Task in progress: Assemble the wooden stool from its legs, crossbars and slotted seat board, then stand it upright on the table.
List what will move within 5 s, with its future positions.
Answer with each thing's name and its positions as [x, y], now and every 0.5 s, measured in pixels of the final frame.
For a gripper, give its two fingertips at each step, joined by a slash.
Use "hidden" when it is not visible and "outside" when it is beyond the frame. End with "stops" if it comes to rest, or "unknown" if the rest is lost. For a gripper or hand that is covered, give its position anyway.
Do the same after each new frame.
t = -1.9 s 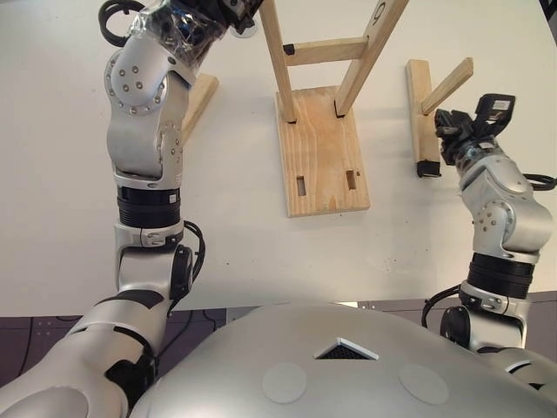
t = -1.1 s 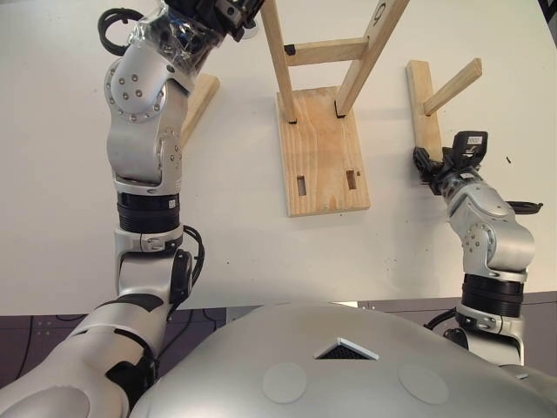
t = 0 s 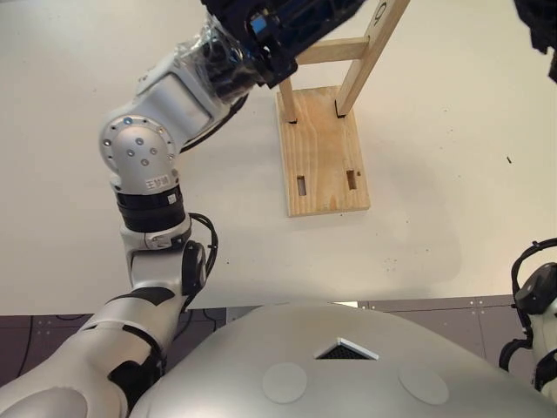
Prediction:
wooden leg with crossbar: hidden [428, 7] [413, 10] [397, 14] [294, 59] [280, 97] [287, 114] [303, 148] [306, 161] [299, 155] [294, 150]
left gripper: [335, 0]/[374, 0] [318, 0]/[352, 0] [313, 0]/[344, 0] [309, 0]/[335, 0] [286, 34]/[309, 45] [279, 94]/[293, 113] [286, 109]/[299, 129] [303, 142]/[314, 171] [308, 152]/[318, 181] [231, 121]/[254, 149] [151, 114]/[185, 134]
right gripper: [492, 0]/[522, 0] [415, 33]/[453, 0] [413, 37]/[438, 3] [411, 41]/[423, 6] [442, 84]/[464, 63] [449, 94]/[472, 80] [447, 98]/[469, 83] [440, 112]/[464, 98] [434, 121]/[459, 108] [432, 131]/[457, 119] [432, 138]/[456, 126]

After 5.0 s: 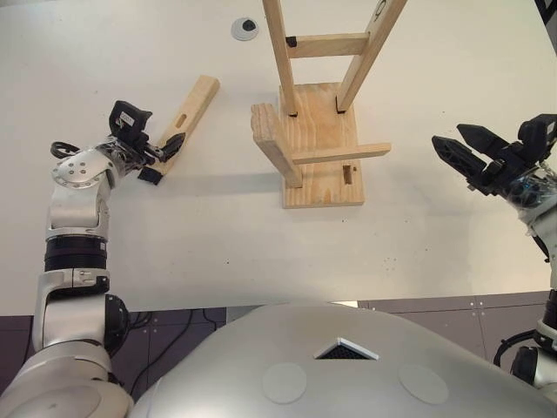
slotted wooden seat board: [321, 145] [321, 145] [321, 145] [321, 145] [321, 145] [321, 145] [321, 145] [321, 145] [323, 143] [328, 142] [334, 140]
H-shaped wooden leg pair: [327, 40] [327, 40] [327, 40] [327, 40] [327, 40] [327, 40] [327, 40] [327, 40] [328, 39] [334, 37] [341, 35]
wooden leg with crossbar: [294, 150] [294, 150] [294, 150] [294, 150] [294, 150] [294, 150] [294, 150] [294, 150] [300, 146] [309, 144] [318, 143]
slotted wooden leg: [180, 129] [178, 127] hidden [263, 10] [265, 10] [367, 28] [451, 64] [428, 88] [441, 117] [451, 124] [458, 125]
left gripper: [151, 114]/[185, 134] [163, 129]/[184, 140] outside [283, 0]/[300, 0] [285, 0]/[303, 0] [243, 0]/[276, 0] [203, 0]/[247, 0] [197, 0]/[240, 0] [213, 0]/[250, 0] [222, 0]/[256, 0] [227, 0]/[260, 0]
right gripper: [432, 138]/[456, 126] [432, 127]/[457, 116] outside outside outside [440, 0]/[457, 0] [426, 51]/[441, 47] [397, 81]/[410, 75] [403, 119]/[412, 102] [409, 134]/[416, 111] [414, 142]/[419, 115]

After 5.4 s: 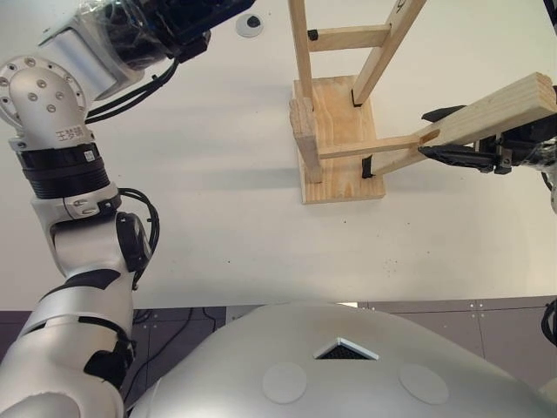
slotted wooden seat board: [339, 139] [335, 139] [334, 140] [321, 141] [303, 142] [284, 143] [277, 145] [273, 144] [270, 143] [265, 142] [256, 139]
H-shaped wooden leg pair: [347, 34] [343, 34] [340, 35] [325, 36] [302, 37] [280, 38] [267, 40] [259, 39] [253, 37] [245, 36] [244, 35]
wooden leg with crossbar: [325, 142] [322, 141] [320, 141] [298, 142] [264, 145] [230, 148] [220, 154] [214, 153] [213, 153] [206, 153] [181, 147]
slotted wooden leg: [463, 126] [458, 131] [455, 131] [437, 131] [409, 129] [382, 127] [364, 127] [353, 124] [342, 121] [338, 122] [313, 137]
left gripper: [231, 0]/[263, 0] [234, 0]/[265, 0] [238, 0]/[268, 0] [240, 0]/[270, 0] [242, 0]/[272, 0] [243, 0]/[274, 0] [239, 0]/[270, 0] [242, 0]/[271, 0] [254, 1]/[280, 4] [268, 8]/[290, 25] [318, 4]/[346, 45]
right gripper: [418, 149]/[421, 118] [413, 154]/[418, 121] [412, 153]/[416, 120] [394, 155]/[397, 123] [367, 158]/[368, 125] [340, 161]/[338, 128] [326, 163]/[322, 130] [318, 161]/[313, 128] [310, 161]/[303, 129] [305, 161]/[298, 129] [282, 169]/[281, 137]

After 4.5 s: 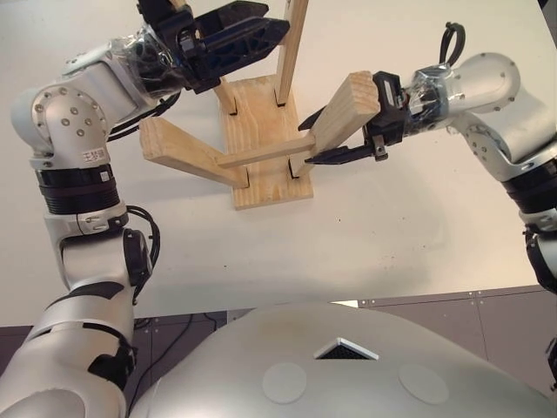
slotted wooden seat board: [265, 142] [256, 139] [256, 139] [257, 135] [259, 131] [271, 120] [279, 116] [283, 113] [284, 112] [291, 104] [311, 90]
H-shaped wooden leg pair: [245, 36] [244, 35] [244, 35] [250, 30] [257, 25] [288, 19] [302, 15] [304, 13] [299, 13] [302, 10] [306, 5]
wooden leg with crossbar: [206, 153] [181, 147] [181, 147] [187, 138] [194, 130] [213, 102] [222, 92] [220, 87] [212, 84] [233, 77] [292, 67]
slotted wooden leg: [338, 122] [313, 137] [313, 137] [311, 132] [309, 126] [305, 115] [315, 106] [320, 101] [318, 102] [346, 82] [394, 53]
left gripper: [268, 8]/[290, 25] [318, 4]/[346, 45] [254, 100]/[233, 171] [260, 113]/[246, 164] [266, 126]/[259, 157] [271, 113]/[264, 134] [290, 106]/[285, 129] [303, 104]/[300, 129] outside [233, 124]/[243, 150] [246, 136]/[255, 164]
right gripper: [305, 161]/[298, 129] [282, 169]/[281, 137] [281, 169]/[279, 136] [280, 163]/[279, 131] [278, 158]/[279, 126] [276, 139]/[284, 109] [294, 146]/[306, 118] [326, 172]/[343, 142] [310, 197]/[332, 162] [256, 164]/[279, 135] [299, 154]/[326, 121]

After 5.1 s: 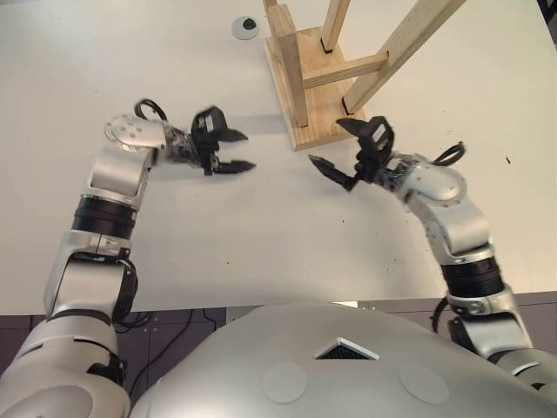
slotted wooden seat board: [315, 88] [315, 88] [307, 106] [301, 147] [306, 173] [306, 167] [342, 141] [358, 132] [352, 132] [329, 121] [324, 81]
H-shaped wooden leg pair: [306, 3] [306, 3] [279, 20] [245, 61] [251, 86] [248, 78] [271, 68] [282, 66] [278, 65] [265, 55] [259, 24]
wooden leg with crossbar: [305, 65] [305, 65] [321, 88] [365, 142] [394, 161] [388, 110] [391, 48] [400, 41] [395, 41] [383, 37] [383, 13]
slotted wooden leg: [402, 48] [402, 48] [397, 50] [399, 62] [406, 74] [378, 84] [364, 95] [370, 90] [366, 90] [359, 86] [367, 50]
left gripper: [248, 138]/[256, 165] [250, 110]/[262, 138] [231, 99]/[244, 125] [221, 117]/[230, 148] [253, 142]/[257, 173] [257, 133]/[262, 144] [233, 92]/[240, 84] [247, 109]/[255, 123] [282, 133]/[292, 171] [272, 117]/[281, 140] [254, 78]/[265, 101]
right gripper: [309, 156]/[336, 121] [294, 130]/[319, 107] [295, 135]/[316, 121] [321, 179]/[340, 166] [339, 200]/[356, 182] [350, 159]/[360, 150] [406, 79]/[407, 93] [418, 102]/[430, 96] [400, 141]/[423, 110] [387, 133]/[403, 111] [399, 95]/[413, 78]

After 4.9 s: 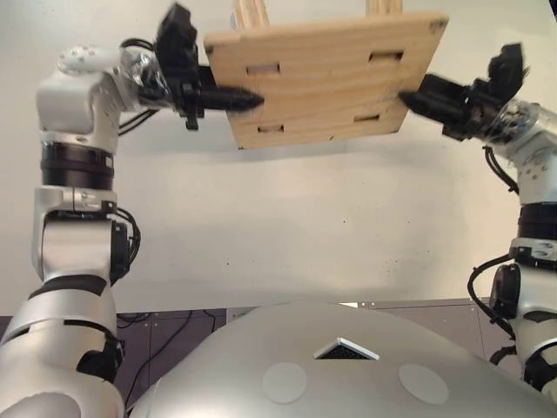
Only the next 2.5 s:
H-shaped wooden leg pair: [254, 26] [280, 13] [277, 20] [266, 23] [262, 24] [262, 24]
slotted wooden leg: [366, 61] [372, 9] [367, 9] [360, 12] stops
left gripper: [254, 78]/[265, 101] outside [196, 0]/[237, 0] [175, 13]/[216, 7] [167, 22]/[209, 15] [175, 23]/[218, 21]
right gripper: [399, 95]/[413, 78] outside outside [421, 54]/[429, 64] [411, 57]/[419, 66] [394, 63]/[404, 70]

